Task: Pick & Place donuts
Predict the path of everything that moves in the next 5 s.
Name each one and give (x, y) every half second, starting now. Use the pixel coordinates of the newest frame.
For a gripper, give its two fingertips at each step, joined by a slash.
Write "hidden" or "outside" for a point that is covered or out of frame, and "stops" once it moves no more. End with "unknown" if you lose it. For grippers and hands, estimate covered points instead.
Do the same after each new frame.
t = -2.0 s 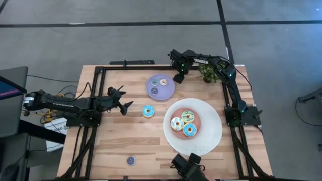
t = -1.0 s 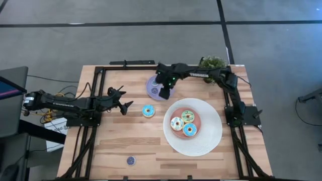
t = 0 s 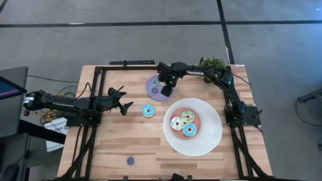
robot's left gripper: (127, 93)/(134, 102) (127, 93)/(134, 102) (127, 93)/(134, 102) (127, 93)/(134, 102) (127, 93)/(134, 102) (127, 93)/(134, 101) (128, 93)/(134, 102) (141, 95)/(146, 106) (146, 100)/(149, 110) (147, 104)/(149, 111) (148, 105)/(150, 109)
robot's right gripper: (166, 91)/(168, 88) (164, 93)/(167, 88) (165, 93)/(168, 87) (166, 89)/(170, 83) (177, 94)/(180, 86) (188, 113)/(192, 106) (191, 117)/(195, 110) (188, 115)/(192, 106) (189, 119)/(191, 110) stops

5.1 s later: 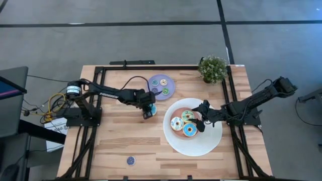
large blue donut: (150, 110) (165, 112) (173, 115) (178, 117) (182, 119) stops
robot's left gripper: (149, 104)/(151, 108) (162, 105)/(163, 110) (180, 112)/(180, 117) (184, 115)/(184, 120) (184, 114)/(184, 120) (182, 104)/(181, 113) (160, 103)/(161, 106) (139, 100)/(139, 100) (137, 100)/(137, 100) stops
robot's right gripper: (189, 119)/(191, 111) (190, 119)/(193, 111) (196, 116)/(198, 107) (196, 115)/(198, 107) (196, 116)/(198, 107) (196, 116)/(198, 107) (196, 115)/(198, 106) (194, 101)/(199, 95) (191, 105)/(192, 100) (196, 107)/(196, 107) (199, 106)/(199, 106)

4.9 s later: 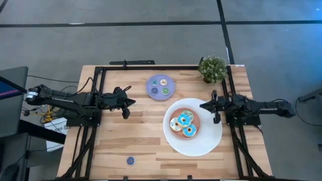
robot's left gripper: (136, 101)/(136, 101) (136, 102)/(136, 102) (136, 102)/(136, 102) (135, 100)/(135, 100) (135, 100)/(135, 100) (136, 104)/(136, 105) (145, 112)/(145, 121) (136, 125)/(137, 136) (130, 146)/(131, 156) (132, 153)/(133, 164) (133, 152)/(133, 163)

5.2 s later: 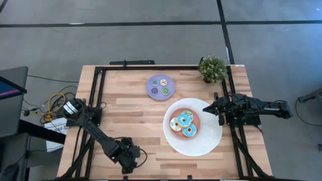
robot's left gripper: (133, 153)/(134, 161) (133, 153)/(133, 157) (140, 132)/(140, 135) (154, 90)/(155, 93) (159, 82)/(160, 85) (160, 84)/(161, 88) (158, 83)/(160, 89) (158, 79)/(161, 85) (152, 94)/(152, 96) (136, 107)/(136, 107) (123, 112)/(123, 112)

